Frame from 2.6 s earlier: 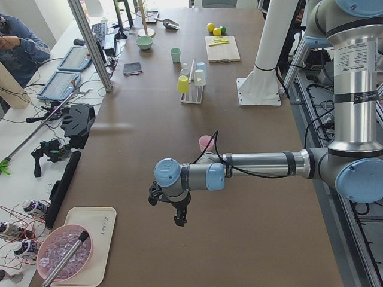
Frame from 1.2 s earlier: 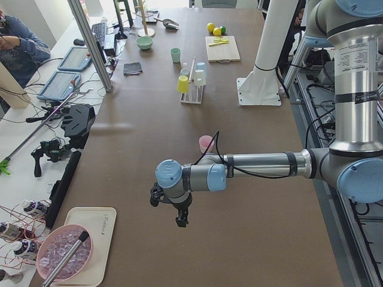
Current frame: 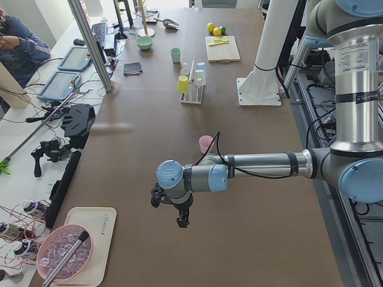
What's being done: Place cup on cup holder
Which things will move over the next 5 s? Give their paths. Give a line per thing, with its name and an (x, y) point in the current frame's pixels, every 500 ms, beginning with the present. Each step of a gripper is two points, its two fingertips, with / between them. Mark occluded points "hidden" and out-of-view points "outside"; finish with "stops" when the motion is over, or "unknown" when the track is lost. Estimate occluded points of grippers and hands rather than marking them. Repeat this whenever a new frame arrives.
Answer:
robot's left gripper: (187, 223)/(190, 202) (186, 222)/(190, 201) (185, 217)/(189, 196) (186, 200)/(191, 181) (180, 186)/(186, 169) (182, 182)/(189, 166) (174, 170)/(182, 156) (176, 154)/(185, 142) (182, 148)/(192, 137) (189, 145)/(200, 135) (193, 147)/(203, 136)
robot's right gripper: (193, 6)/(193, 1) (193, 6)/(193, 1) (193, 6)/(193, 1) (193, 6)/(193, 1) (192, 6)/(192, 1) (188, 8)/(187, 3) (185, 14)/(184, 9) (182, 25)/(180, 21) (175, 35)/(174, 31) (161, 46)/(160, 40) (159, 53)/(157, 47)

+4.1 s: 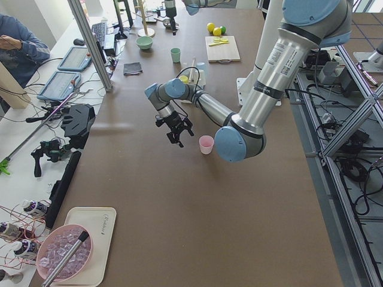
robot's left gripper: (184, 147)/(194, 136) (190, 145)/(201, 135) (193, 147)/(203, 136) (193, 149)/(202, 138) (198, 149)/(205, 137) (201, 152)/(208, 139) (204, 152)/(210, 140) (205, 152)/(211, 140) (207, 152)/(212, 140) (208, 151)/(214, 139) (210, 152)/(215, 140)
robot's right gripper: (173, 38)/(171, 33) (159, 48)/(158, 42) (160, 55)/(159, 49) (165, 56)/(164, 50) (167, 56)/(166, 50) (169, 59)/(169, 52) (171, 60)/(171, 54) (173, 61)/(173, 55) (175, 62)/(175, 55) stops

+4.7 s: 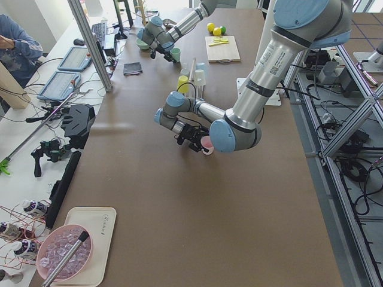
pink cup: (208, 145) (208, 145) (209, 145) (209, 140) (208, 132) (201, 119) (191, 99) (194, 75) (197, 66) stops
green cup: (175, 55) (174, 53) (172, 51) (168, 48) (161, 46) (159, 42) (159, 39) (159, 43) (161, 44) (164, 43) (167, 43)
robot's left gripper: (209, 152)/(214, 139) (211, 152)/(216, 140) (212, 151)/(216, 141) (211, 147)/(216, 138) (207, 140)/(213, 132) (200, 128)/(208, 121) (189, 107)/(197, 101) (188, 83)/(196, 77) (195, 73)/(202, 67) (192, 73)/(198, 68) (195, 75)/(201, 70)
robot's right gripper: (177, 63)/(177, 56) (178, 61)/(178, 56) (174, 58)/(175, 54) (169, 57)/(169, 53) (162, 55)/(160, 52) (158, 49)/(155, 46) (159, 46)/(155, 43) (159, 48)/(154, 46) (162, 52)/(154, 50) (163, 48)/(155, 47) (168, 45)/(160, 45)

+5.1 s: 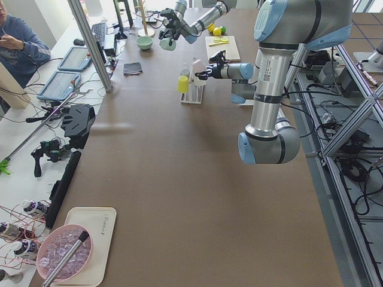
pink cup: (199, 67) (199, 68) (198, 68) (197, 69) (196, 71) (195, 72) (195, 73) (197, 79) (198, 81) (199, 83) (200, 85)
green cup: (168, 44) (172, 49) (176, 53) (179, 57) (182, 61) (183, 61) (184, 61) (185, 60) (185, 62) (185, 65) (185, 67)
robot's left gripper: (195, 75)/(201, 70) (194, 76)/(200, 70) (194, 76)/(200, 71) (192, 77)/(198, 72) (191, 78)/(197, 73) (191, 79)/(197, 74) (191, 80)/(196, 74) (191, 81)/(197, 74) (191, 81)/(198, 73) (186, 82)/(194, 73) (164, 88)/(173, 80)
robot's right gripper: (169, 46)/(160, 46) (174, 53)/(165, 53) (178, 55)/(170, 56) (181, 60)/(173, 61) (183, 62)/(175, 63) (184, 62)/(175, 63) (185, 62)/(177, 63) (186, 61)/(177, 62) (188, 59)/(176, 60) (183, 56)/(172, 57) (173, 57)/(163, 57)

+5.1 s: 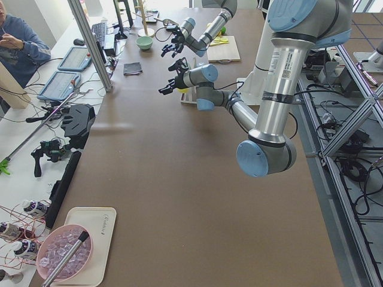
robot's left gripper: (160, 91)/(169, 82) (146, 118)/(152, 106) (149, 166)/(148, 148) (155, 204)/(157, 183) (160, 206)/(163, 186) (165, 208)/(167, 187) (173, 212)/(175, 190) (185, 214)/(185, 192) stops
robot's right gripper: (172, 58)/(162, 57) (161, 57)/(154, 54) (160, 53)/(155, 48) (166, 39)/(164, 33) (181, 26)/(179, 19) (186, 19)/(183, 12) (189, 11)/(187, 6) (192, 9)/(191, 5) stops

